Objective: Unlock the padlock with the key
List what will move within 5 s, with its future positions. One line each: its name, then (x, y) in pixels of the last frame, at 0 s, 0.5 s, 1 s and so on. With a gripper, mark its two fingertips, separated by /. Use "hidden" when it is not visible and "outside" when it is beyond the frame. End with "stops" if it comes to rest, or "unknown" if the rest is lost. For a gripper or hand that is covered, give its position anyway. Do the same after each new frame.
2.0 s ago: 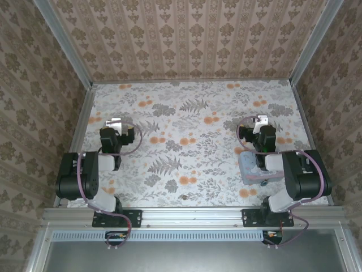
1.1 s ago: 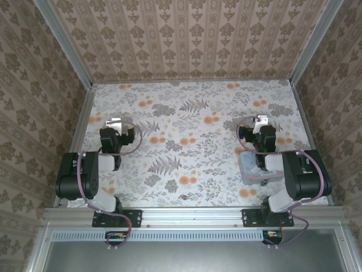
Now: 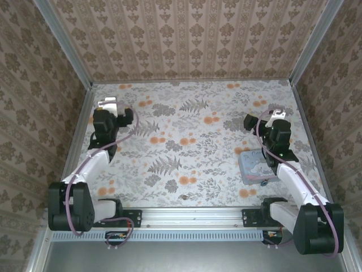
light blue cartoon tin box: (262, 166) (262, 166) (262, 166) (244, 163) (226, 162) (209, 162) (209, 162) (209, 162) (201, 158) (194, 155) (192, 152)
small teal padlock: (264, 183) (264, 183) (264, 183) (244, 180) (227, 178) (212, 176) (214, 176) (213, 176) (207, 173) (201, 169) (198, 167)
robot's left gripper: (106, 108)/(127, 107) (141, 108)/(162, 109) (156, 119)/(176, 121) (158, 120)/(178, 121) (159, 123)/(178, 123) (159, 130)/(178, 128) (177, 146)/(194, 144) (186, 156)/(202, 152) (176, 142)/(189, 134) (166, 137)/(179, 128) (170, 158)/(185, 151)
robot's right gripper: (250, 115)/(268, 120) (260, 129)/(275, 141) (280, 146)/(293, 163) (259, 149)/(268, 162) (233, 146)/(242, 158) (216, 138)/(226, 149) (219, 142)/(231, 150) (218, 148)/(227, 153) (210, 144)/(216, 149) (202, 136)/(210, 143) (204, 140)/(214, 146)

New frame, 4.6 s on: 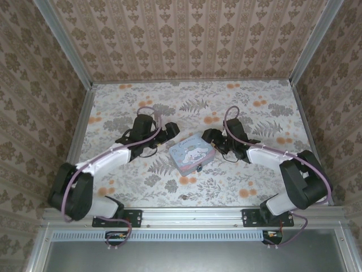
light blue cartoon tin box: (192, 154) (192, 152) (192, 149) (192, 147) stops
small teal padlock: (200, 168) (197, 167) (195, 165) (193, 163) (191, 162) (191, 162) (191, 162) (191, 162) (191, 162) (191, 162) hidden
robot's left gripper: (164, 138)/(178, 130) (171, 159)/(186, 152) (173, 151)/(187, 143) (172, 140)/(186, 132) (159, 136)/(172, 127) (143, 133)/(156, 123) (139, 136)/(153, 125) stops
robot's right gripper: (203, 137)/(212, 144) (204, 140)/(214, 146) (203, 143)/(212, 148) (202, 141)/(211, 148) (212, 138)/(221, 144) (190, 175)/(200, 170) (180, 199)/(188, 189) (181, 200)/(188, 191) (183, 202)/(188, 193) (185, 198)/(188, 193) (183, 191)/(183, 190)

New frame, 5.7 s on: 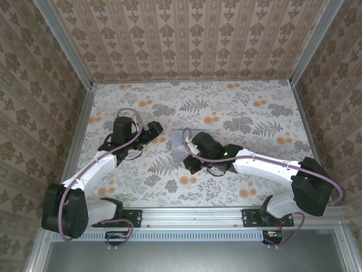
small metal key on ring: hidden hidden (188, 142) (189, 141) (190, 140) (192, 139) (188, 135) (186, 123) (185, 113) (183, 109) (183, 110)
robot's left gripper: (150, 138)/(162, 128) (170, 129)/(176, 124) (186, 127)/(190, 125) (190, 128)/(192, 127) (193, 131)/(195, 130) (195, 131)/(195, 131) (193, 129)/(193, 129) (187, 116)/(187, 116) (185, 106)/(185, 106) (182, 104)/(182, 104) (181, 103)/(181, 103)
robot's right gripper: (185, 164)/(185, 163) (192, 142)/(193, 142) (190, 140)/(190, 140) (191, 139)/(191, 139) (192, 138)/(192, 138) (193, 138)/(193, 139) (195, 137)/(200, 139) (203, 124)/(212, 128) (201, 113)/(204, 118) (195, 108)/(196, 110) (187, 110)/(188, 112)

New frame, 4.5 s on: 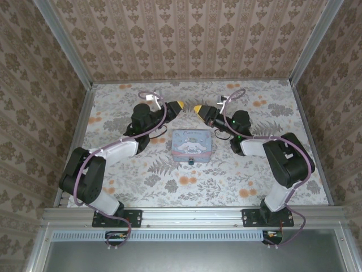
small metal key on ring: (183, 109) (183, 110) (183, 110) (183, 110) (182, 111) (182, 111) (182, 111) (182, 111) (181, 113) (180, 115) (187, 123)
robot's left gripper: (182, 104)/(182, 104) (181, 103)/(181, 103) (182, 103)/(182, 103) (182, 103)/(182, 103) (181, 104)/(181, 104) (181, 105)/(181, 105) (180, 105)/(180, 105) (180, 104)/(180, 104) (179, 105)/(180, 105) (177, 108)/(177, 108) (172, 110)/(176, 107)
robot's right gripper: (195, 108)/(195, 110) (187, 110)/(188, 112) (185, 109)/(185, 111) (183, 110)/(184, 111) (182, 111)/(183, 112) (182, 112)/(182, 113) (183, 111)/(183, 112) (183, 111)/(183, 112) (181, 112)/(182, 113) (182, 113)/(182, 113) (188, 114)/(188, 114)

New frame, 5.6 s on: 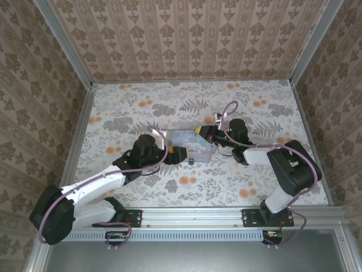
light blue cartoon tin box: (192, 146) (192, 146) (193, 141) (196, 138) (196, 138) (198, 137) (198, 137) (198, 137) (198, 137) (199, 136) (198, 133)
small teal padlock: (191, 162) hidden hidden hidden hidden (196, 152) (196, 152) (196, 151) (196, 151) (198, 150) (196, 146)
robot's left gripper: (176, 149)/(187, 150) (182, 164)/(195, 166) (184, 159)/(196, 161) (190, 154)/(200, 158) (194, 155)/(204, 159) (196, 153)/(205, 155) (197, 156)/(205, 157) (200, 153)/(207, 154) (200, 153)/(204, 153) (201, 153)/(202, 153) (197, 149)/(198, 149)
robot's right gripper: (196, 130)/(196, 130) (197, 136)/(198, 136) (198, 136)/(198, 136) (199, 134)/(199, 134) (199, 133)/(199, 134) (199, 133)/(200, 133) (199, 133)/(199, 133) (199, 132)/(199, 133) (200, 132)/(200, 132) (200, 131)/(200, 131) (203, 127)/(203, 127)

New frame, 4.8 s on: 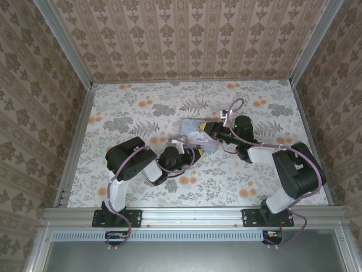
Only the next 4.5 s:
light blue cartoon tin box: (200, 135) (193, 130) (193, 129) (195, 130) (196, 130) stops
small teal padlock: (199, 148) (191, 143) (191, 141) (193, 140) (194, 140) stops
small metal key on ring: (199, 129) (203, 142) (204, 151) (205, 155) (204, 152) (204, 150) stops
robot's left gripper: (200, 151)/(201, 151) (191, 145)/(191, 145) (191, 146)/(191, 145) (193, 143)/(193, 143) (195, 143)/(196, 143) stops
robot's right gripper: (201, 127)/(201, 127) (205, 140)/(205, 140) (207, 155)/(207, 155) (207, 155)/(207, 155) (206, 151)/(206, 151) (206, 149)/(206, 150) (204, 147)/(204, 147) stops

